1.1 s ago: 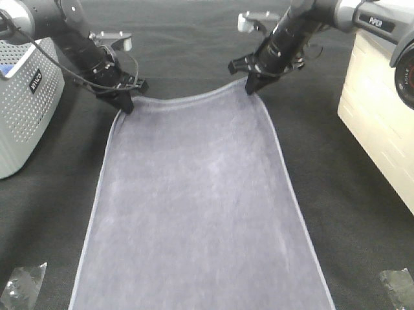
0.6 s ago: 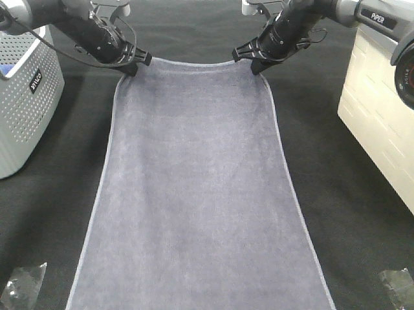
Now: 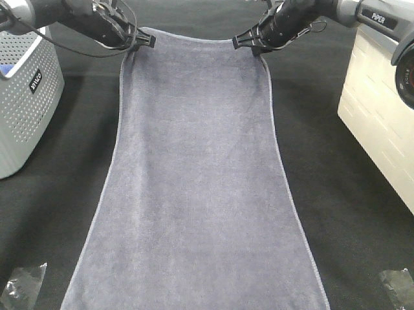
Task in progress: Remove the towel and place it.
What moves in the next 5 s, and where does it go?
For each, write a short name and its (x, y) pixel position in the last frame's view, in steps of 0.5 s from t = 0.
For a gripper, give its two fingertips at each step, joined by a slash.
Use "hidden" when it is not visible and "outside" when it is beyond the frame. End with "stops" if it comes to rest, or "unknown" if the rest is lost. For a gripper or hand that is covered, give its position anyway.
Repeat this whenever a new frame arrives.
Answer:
grey towel: (195, 192) (195, 193) (196, 200) (197, 202) (197, 204) (197, 208) stops
left gripper: (134, 51)/(138, 50) (135, 54)/(139, 53) (137, 68)/(141, 67) (139, 77)/(143, 75) (140, 83)/(144, 81) (139, 85)/(145, 82) (136, 86)/(148, 83) (122, 61)/(154, 63) (69, 19)/(114, 25) outside outside
right gripper: (254, 54)/(257, 56) (252, 54)/(256, 55) (250, 68)/(254, 69) (251, 68)/(255, 70) (253, 75)/(257, 76) (252, 77)/(257, 78) (246, 83)/(261, 81) (247, 52)/(279, 52) outside outside outside

